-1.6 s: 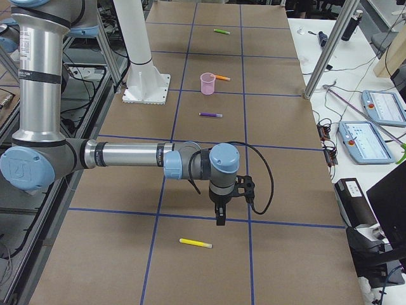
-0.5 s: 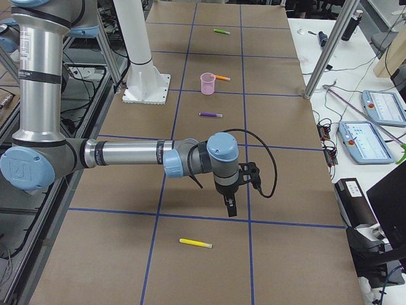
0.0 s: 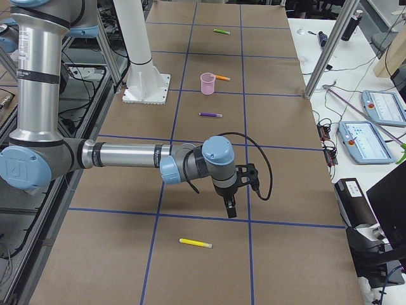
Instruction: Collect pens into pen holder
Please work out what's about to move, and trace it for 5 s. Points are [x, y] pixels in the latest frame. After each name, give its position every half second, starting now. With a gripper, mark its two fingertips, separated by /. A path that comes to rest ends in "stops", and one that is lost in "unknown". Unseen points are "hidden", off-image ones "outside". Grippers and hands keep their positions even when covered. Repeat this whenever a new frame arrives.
yellow pen: [195, 243] [195, 243] [195, 243] [195, 243] [195, 243] [195, 243] [197, 243] [198, 242] [224, 200] [237, 151] [241, 100]
robot's right gripper: [229, 193]/[233, 215] [218, 217]/[220, 240] [208, 233]/[207, 255] [202, 235]/[200, 253] [201, 237]/[200, 249] [201, 238]/[200, 249] [200, 242]/[200, 249] [202, 241]/[202, 245] [227, 204]/[228, 208] [246, 144]/[248, 147] [243, 97]/[245, 99]

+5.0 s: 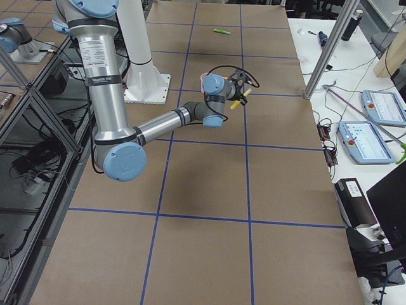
yellow pen: [241, 99] [229, 85] [218, 70] [211, 69] [209, 78] hidden hidden hidden [207, 81] stops
robot's left gripper: outside outside outside outside outside outside outside/[232, 1] [233, 12]/[229, 16] [230, 24]/[227, 29] [228, 30]/[226, 33] [227, 31]/[225, 34]
robot's right gripper: [242, 96]/[245, 99] [225, 67]/[227, 69] [213, 60]/[215, 61] [214, 63]/[216, 64] [209, 63]/[215, 67] [212, 61]/[220, 71] [236, 78]/[242, 90] [254, 109]/[261, 122] [255, 139]/[263, 155] [253, 146]/[260, 163] [252, 147]/[260, 164]

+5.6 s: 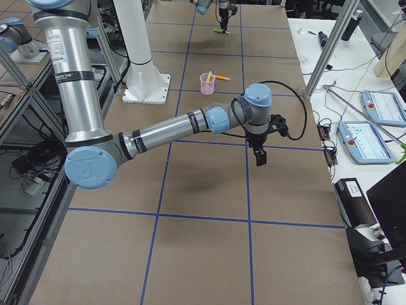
green pen: [222, 32] [222, 32] [222, 32] [222, 32] [224, 31] [225, 31] [225, 34] [221, 47] [216, 60] [212, 71] [210, 78]
robot's left gripper: [226, 31]/[225, 34] [226, 32]/[224, 34] [226, 32]/[224, 34] [226, 32]/[224, 34] [225, 33]/[224, 34] [226, 33]/[225, 34] [234, 31]/[233, 32] [240, 34]/[239, 34] [225, 55]/[223, 55] [216, 70]/[214, 70] [217, 72]/[213, 72]

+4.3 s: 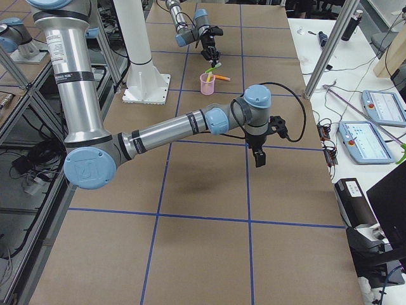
green pen: [213, 68] [210, 76] [208, 83] stops
robot's left gripper: [217, 67]/[215, 67] [216, 72]/[214, 72] [220, 70]/[211, 70] [228, 64]/[218, 67] [228, 63]/[224, 68] [226, 70]/[223, 75] [223, 75]/[221, 79] [222, 77]/[220, 80] [222, 77]/[221, 80] [222, 78]/[221, 80] [224, 75]/[223, 76]
robot's right gripper: [251, 149]/[258, 166] [251, 149]/[258, 166] [252, 147]/[259, 164] [251, 136]/[256, 153] [248, 129]/[251, 145] stops

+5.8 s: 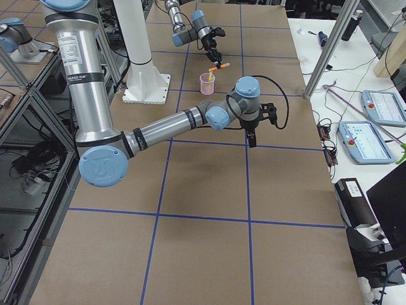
orange pen: [219, 67] [217, 70] [215, 72] [212, 75] [210, 79] [207, 83] [207, 83] [207, 83] hidden hidden hidden
robot's left gripper: [222, 69]/[220, 69] [216, 71]/[213, 71] [216, 71]/[214, 71] [216, 74]/[214, 75] [219, 72]/[210, 73] [225, 67]/[213, 69] [234, 58]/[225, 62] [234, 39]/[228, 45] [235, 32]/[229, 37] stops
robot's right gripper: [248, 130]/[252, 147] [249, 131]/[252, 147] [249, 131]/[253, 147] [249, 131]/[253, 147] [249, 130]/[253, 147] [249, 129]/[253, 145] [246, 123]/[249, 139] [238, 112]/[239, 127] [228, 107]/[228, 121] [217, 106]/[216, 118] [212, 107]/[212, 116]

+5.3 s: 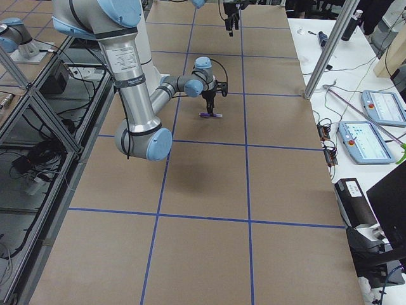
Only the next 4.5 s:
purple pen: [211, 115] [211, 115] [211, 115] [211, 115] [211, 115] [211, 115] [211, 115] [211, 115] [217, 106] [225, 92]
robot's right gripper: [213, 108]/[212, 116] [213, 112]/[212, 116] [213, 113]/[213, 117] [214, 112]/[214, 116] [214, 113]/[214, 117] [214, 114]/[214, 117] [214, 114]/[214, 117] [214, 114]/[214, 117] [216, 112]/[216, 114] [227, 94]/[228, 96]

